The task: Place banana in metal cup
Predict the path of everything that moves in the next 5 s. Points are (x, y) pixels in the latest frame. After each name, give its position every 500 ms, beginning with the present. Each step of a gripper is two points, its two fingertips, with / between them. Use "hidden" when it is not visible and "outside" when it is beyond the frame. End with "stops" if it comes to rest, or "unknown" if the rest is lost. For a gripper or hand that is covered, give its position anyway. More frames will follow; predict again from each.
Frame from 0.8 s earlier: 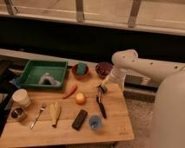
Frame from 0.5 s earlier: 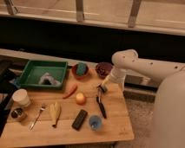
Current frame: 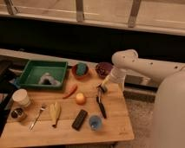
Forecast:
robot's right gripper: (105, 85)/(123, 90) (105, 85)/(123, 90) (105, 85)/(123, 90) (106, 85)/(124, 89) (94, 87)/(112, 85) (81, 93)/(99, 89) (73, 94)/(92, 89) (72, 96)/(91, 90) (57, 103)/(75, 95) (49, 108)/(68, 100) (47, 110)/(66, 101)

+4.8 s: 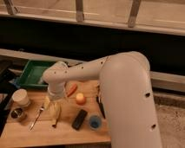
yellow banana: (55, 114) (55, 114) (55, 115) (54, 113) (48, 109) (40, 104) (27, 107) (23, 109) (20, 109) (17, 109) (9, 112)
robot's right gripper: (49, 108)/(68, 100) (47, 112)/(65, 103) (51, 113)/(63, 107) (56, 110)/(57, 109) (54, 104)/(55, 103) (43, 99)/(44, 98) (29, 102)/(31, 101) (25, 104)/(26, 102) (25, 103)/(27, 102) (18, 105)/(20, 104) (8, 109)/(11, 107)

